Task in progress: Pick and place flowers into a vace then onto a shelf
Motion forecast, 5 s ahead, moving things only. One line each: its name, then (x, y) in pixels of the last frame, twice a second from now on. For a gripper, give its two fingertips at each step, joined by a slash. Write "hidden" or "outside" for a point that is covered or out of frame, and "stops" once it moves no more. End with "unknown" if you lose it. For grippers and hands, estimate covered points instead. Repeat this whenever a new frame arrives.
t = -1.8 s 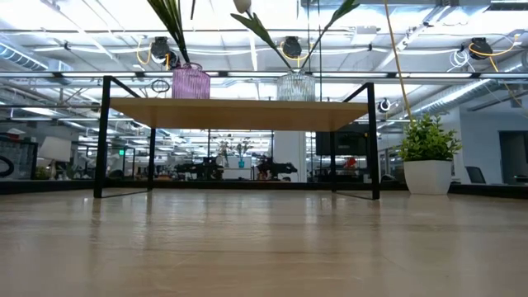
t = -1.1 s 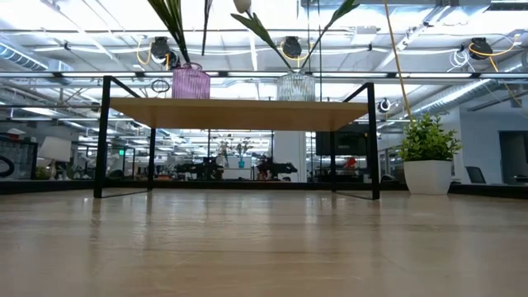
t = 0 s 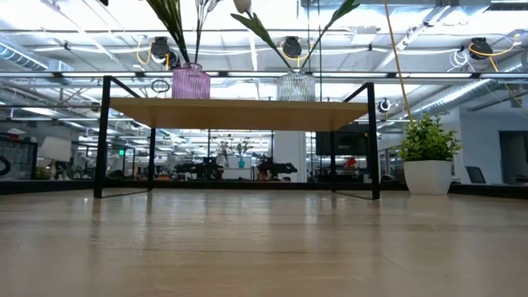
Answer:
white flower bouquet: (203, 18) (211, 18) (204, 18) (203, 19) (207, 19) (207, 20) (204, 20) (202, 20) (173, 21) (183, 18) (189, 20)

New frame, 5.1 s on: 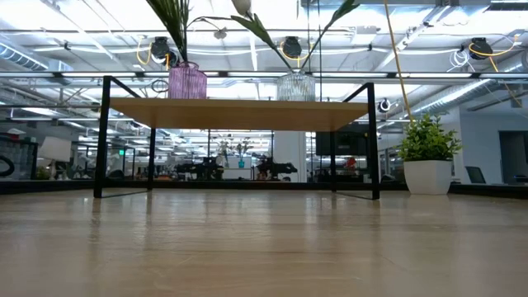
white flower bouquet: (190, 20) (190, 20) (189, 19) (187, 19) (188, 18) (195, 18) (200, 18) (200, 18) (201, 18) stops

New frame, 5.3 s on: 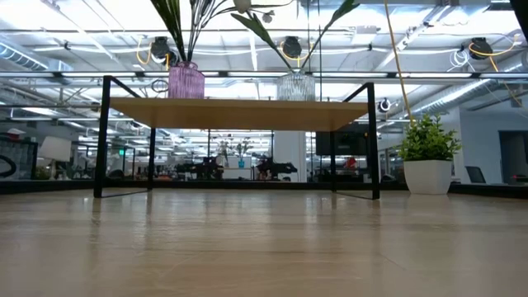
white flower bouquet: (206, 18) (207, 16) (208, 13) (224, 21) (219, 87) (202, 100) stops
right gripper: outside outside outside outside outside outside outside (247, 82)/(239, 56) (228, 101)/(220, 75) outside outside

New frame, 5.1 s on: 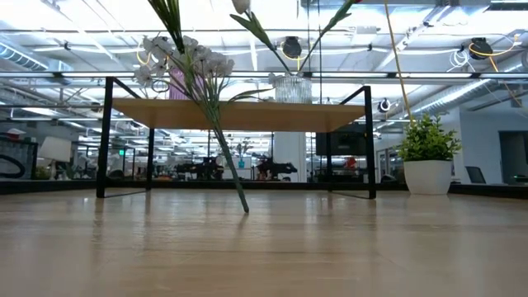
white flower bouquet: (204, 102) (204, 102) (204, 102) (204, 102) (204, 102) (204, 102) (220, 108) hidden hidden hidden (148, 7)
left gripper: outside outside outside outside (160, 95)/(193, 74) (190, 120)/(219, 108) (222, 121)/(232, 117) outside outside outside outside

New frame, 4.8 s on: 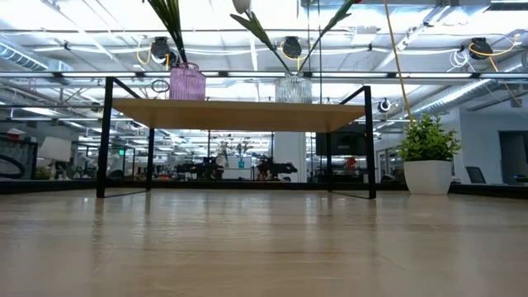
white flower bouquet: (143, 2) (156, 15) (178, 19) (197, 23) (200, 23) (203, 23) (208, 24) (215, 26) (190, 22) (208, 32) (228, 31)

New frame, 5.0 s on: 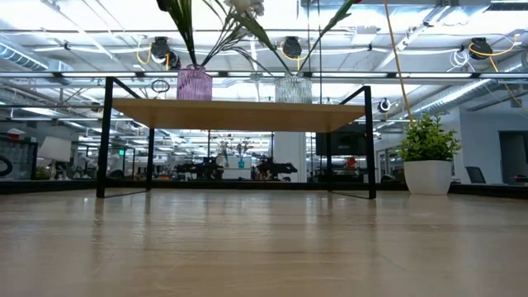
white flower bouquet: (228, 31) (219, 30) stops

